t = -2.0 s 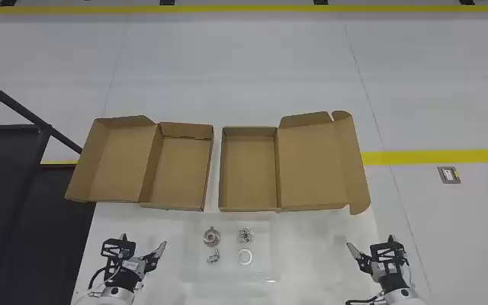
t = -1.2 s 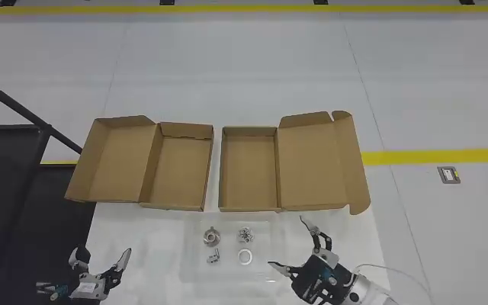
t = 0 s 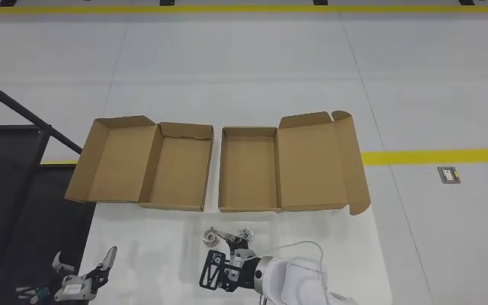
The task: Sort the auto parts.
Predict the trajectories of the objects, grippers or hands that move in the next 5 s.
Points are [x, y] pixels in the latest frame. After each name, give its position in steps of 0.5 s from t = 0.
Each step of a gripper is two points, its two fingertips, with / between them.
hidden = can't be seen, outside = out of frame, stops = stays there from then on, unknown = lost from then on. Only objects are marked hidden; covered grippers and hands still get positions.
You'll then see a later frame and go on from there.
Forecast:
silver cylindrical rotor: [246, 236] [246, 236] [246, 236] [241, 228] [222, 200] [225, 194] [235, 163] hidden hidden hidden hidden
robot's right gripper: [207, 286]/[224, 229] [225, 266]/[248, 222] [232, 257]/[258, 220] [236, 240]/[247, 226] [213, 207]/[228, 185] [217, 198]/[231, 180] [230, 159]/[243, 150] [240, 167]/[254, 160] [239, 172]/[257, 165] [221, 166]/[256, 152] [199, 170]/[230, 145]

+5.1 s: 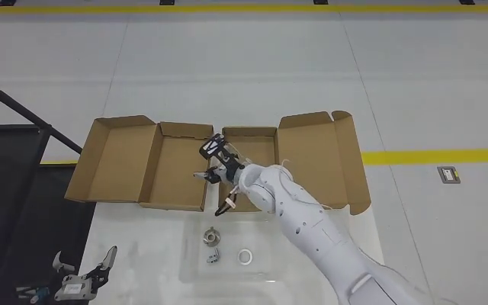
flat metal ring: [245, 257] [245, 257] [245, 257] [245, 257] [245, 257] [245, 257] [244, 256] [233, 231] [229, 224] hidden hidden
robot's right gripper: [194, 176]/[225, 148] [214, 245]/[234, 200] [222, 258]/[240, 212] [238, 261]/[251, 223] [246, 254]/[253, 236] [244, 256]/[250, 237] [244, 253]/[248, 243] [234, 224]/[234, 223] [231, 214]/[231, 213] [248, 183]/[248, 183] [260, 189]/[260, 188]

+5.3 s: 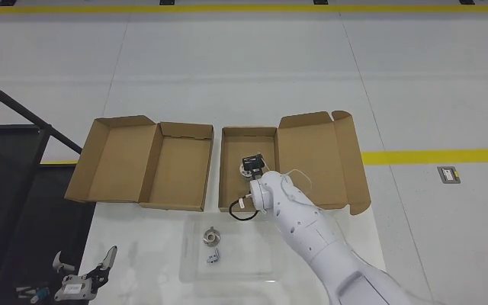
robot's left gripper: [65, 251]/[120, 248] [65, 251]/[120, 248] [71, 245]/[126, 248] [113, 224]/[157, 265] [116, 225]/[159, 268] [147, 220]/[166, 273] [191, 206]/[190, 257] [201, 212]/[196, 262] [216, 220]/[201, 267] [213, 230]/[201, 264] [213, 228]/[206, 250]
robot's right gripper: [254, 192]/[267, 189] [243, 182]/[260, 178] [229, 196]/[246, 183] [233, 238]/[252, 198] [233, 240]/[254, 196] [231, 256]/[250, 196] [264, 267]/[283, 204] stops

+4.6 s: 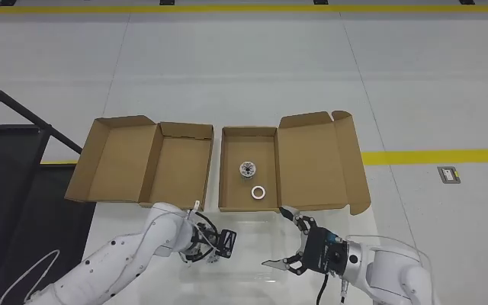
flanged metal hub: [211, 238] [211, 238] [211, 238] [211, 238] [211, 238] [215, 231] [198, 212] [169, 201] [165, 194] [147, 167] [158, 156]
robot's left gripper: [212, 229]/[201, 263] [213, 227]/[207, 251] [215, 226]/[209, 248] [215, 227]/[210, 245] [213, 233]/[210, 245] [221, 228]/[219, 235] [202, 208]/[202, 216] [172, 201]/[174, 210] [167, 193]/[170, 202] [148, 164]/[148, 171] [160, 153]/[164, 158]

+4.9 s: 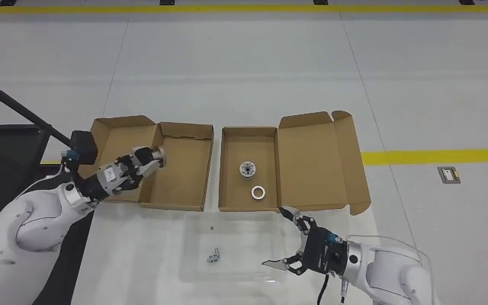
flanged metal hub: [157, 157] [162, 151] [166, 157] [175, 165] [179, 171] [181, 173] stops
robot's left gripper: [158, 154]/[161, 160] [162, 147]/[166, 152] [168, 153]/[172, 157] [178, 162]/[181, 166] [180, 169]/[183, 173] [179, 168]/[187, 175] [180, 153]/[190, 164] [204, 155]/[210, 172] [214, 180]/[214, 217] [209, 198]/[202, 246] [220, 220]/[201, 269]

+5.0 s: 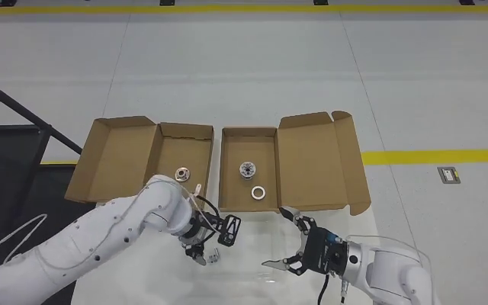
robot's left gripper: [220, 220]/[201, 269] [220, 230]/[204, 260] [227, 235]/[213, 257] [226, 238]/[214, 257] [230, 229]/[208, 265] [225, 226]/[204, 261] [222, 232]/[204, 260] [225, 236]/[210, 258] [227, 239]/[215, 256] [227, 240]/[217, 258] [229, 231]/[212, 276]

